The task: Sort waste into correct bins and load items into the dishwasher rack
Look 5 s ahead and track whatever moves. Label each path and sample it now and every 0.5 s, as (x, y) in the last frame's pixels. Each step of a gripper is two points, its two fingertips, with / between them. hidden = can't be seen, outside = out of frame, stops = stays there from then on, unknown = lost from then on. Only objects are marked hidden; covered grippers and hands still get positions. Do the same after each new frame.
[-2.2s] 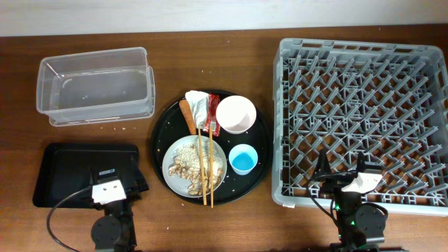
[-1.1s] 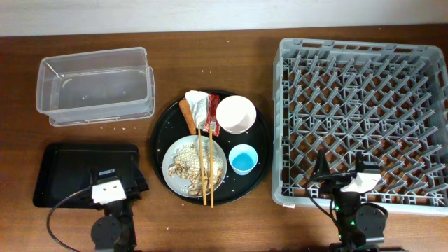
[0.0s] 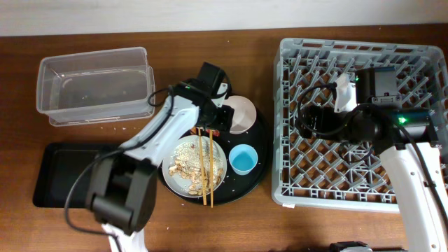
pink bowl: (236, 114) (223, 81) (237, 99) (266, 122) (399, 76) (377, 85) (367, 89) (358, 93) (350, 96) stops
blue cup: (243, 159) (243, 159) (243, 159) (243, 159) (243, 159) (243, 159) (245, 146) (247, 134) (249, 113) (257, 89) (275, 92)
robot's left gripper: (213, 121)/(231, 125) (206, 84)/(206, 84) (218, 96)/(218, 96) (247, 112)/(247, 112) (118, 63)/(161, 61) (119, 63)/(162, 61) (129, 69)/(170, 68) (228, 152)/(246, 161) (237, 103)/(237, 103) (242, 95)/(242, 95) (201, 92)/(220, 85)
robot's right gripper: (297, 121)/(330, 126) (295, 123)/(322, 128) (281, 116)/(302, 118) (285, 119)/(285, 119) (407, 79)/(407, 79) (383, 77)/(384, 77) (301, 74)/(346, 66) (342, 127)/(379, 147) (298, 122)/(322, 127) (263, 106)/(265, 87) (338, 109)/(352, 113)

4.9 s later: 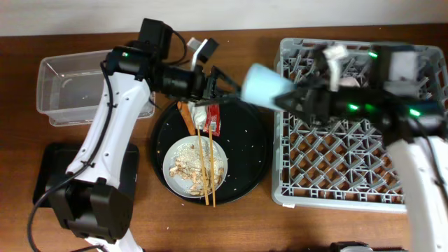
blue cup: (267, 87) (304, 113) (340, 139) (377, 165) stops
wooden chopstick: (211, 166) (211, 166) (211, 166) (211, 166) (217, 167) (299, 108) (289, 120) stops
wooden chopstick: (202, 165) (202, 165) (202, 165) (202, 165) (202, 165) (202, 165) (202, 165) (216, 148) (251, 134) (290, 123) (290, 123)
robot's left gripper: (229, 97)/(242, 92) (186, 93)/(207, 84) (165, 89)/(193, 85) (75, 104)/(110, 86) stops
robot's right gripper: (281, 96)/(288, 91) (383, 149)/(399, 161) (329, 96)/(364, 99) (208, 150)/(222, 147) (213, 163)/(213, 163) (296, 98)/(296, 98) (187, 161)/(211, 148) (202, 169)/(203, 169) (297, 96)/(297, 96) (310, 101)/(356, 98) (356, 117)/(402, 128)

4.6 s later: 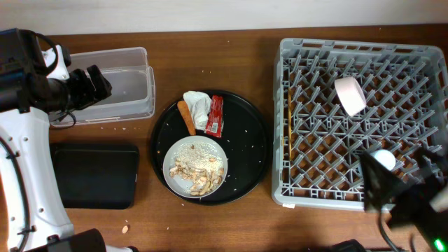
red wrapper: (214, 115) (214, 115) (214, 115) (214, 115) (215, 120) (176, 104) (133, 85) (133, 85) (135, 85) (135, 85) hidden
crumpled white napkin: (197, 108) (197, 108) (197, 108) (197, 108) (197, 108) (198, 110) (199, 112) hidden (109, 92) (109, 92) hidden
orange carrot: (187, 117) (187, 117) (187, 117) (187, 117) hidden hidden (187, 117) (187, 117) (187, 117) (169, 120) (134, 154)
robot's left gripper: (75, 104)/(110, 86) (75, 105)/(110, 86) (75, 105)/(110, 86) (187, 92)/(212, 92) (223, 119)/(223, 119) (119, 72)/(128, 67) (193, 117)/(212, 117) (110, 68)/(121, 64) (180, 115)/(196, 111) (186, 117)/(190, 116) (103, 168)/(107, 164)
robot's right gripper: (364, 153)/(415, 148) (337, 132)/(375, 137) (316, 152)/(349, 152) stops

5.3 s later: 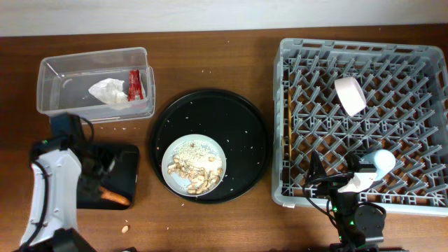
grey plate: (194, 165) (193, 164) (195, 155) (157, 145) (117, 143) (105, 143) (159, 114) (237, 74) (283, 108) (297, 103) (298, 102)
rice and food scraps: (195, 168) (194, 168) (195, 158) (159, 149) (119, 156) (105, 172) (102, 176) stops
robot's left gripper: (106, 193)/(121, 163) (215, 168)/(230, 172) (223, 180)/(224, 180) (204, 135)/(204, 135) (143, 114)/(143, 114) (111, 132)/(111, 132) (105, 151)/(105, 151) (234, 86)/(234, 86) (288, 104)/(291, 104) (171, 110)/(204, 106) (105, 98)/(153, 104)

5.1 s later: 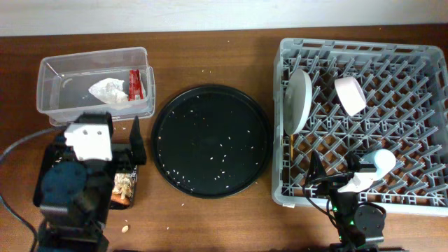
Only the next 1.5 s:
robot's left gripper: (85, 117)/(135, 118) (109, 161)/(148, 159) stops

